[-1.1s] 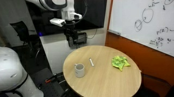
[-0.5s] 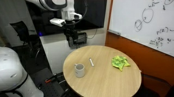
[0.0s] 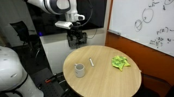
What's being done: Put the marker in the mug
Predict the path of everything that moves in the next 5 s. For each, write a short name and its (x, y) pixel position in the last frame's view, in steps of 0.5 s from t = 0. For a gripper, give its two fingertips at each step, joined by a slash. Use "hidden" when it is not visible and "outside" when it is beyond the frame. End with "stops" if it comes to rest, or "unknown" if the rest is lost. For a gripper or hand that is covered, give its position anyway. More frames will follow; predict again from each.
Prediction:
white marker with black cap: (92, 62) (92, 62) (92, 62) (92, 62) (92, 62) (92, 62) (92, 62) (92, 62) (92, 62) (90, 61) (88, 60)
gripper: (80, 43)/(73, 41) (90, 46)/(82, 45) (93, 48)/(86, 49) (93, 48)/(86, 49) (92, 52)/(85, 53) (93, 55)/(87, 55) (94, 58)/(88, 58) (93, 59)/(88, 60) (92, 60)/(90, 61) (92, 60)/(91, 60) (90, 59)/(89, 59)

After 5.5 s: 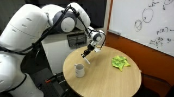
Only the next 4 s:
white marker with black cap: (86, 59) (82, 57) (81, 57) (80, 55) hidden hidden hidden (81, 65) (81, 67)
gripper: (84, 57)/(83, 57) (81, 55)/(80, 55) (80, 55)/(79, 55) (79, 52)/(79, 53) (76, 51)/(77, 52) (78, 54)/(78, 56) (78, 57)/(79, 58) (80, 61)/(81, 62) (80, 61)/(82, 63)

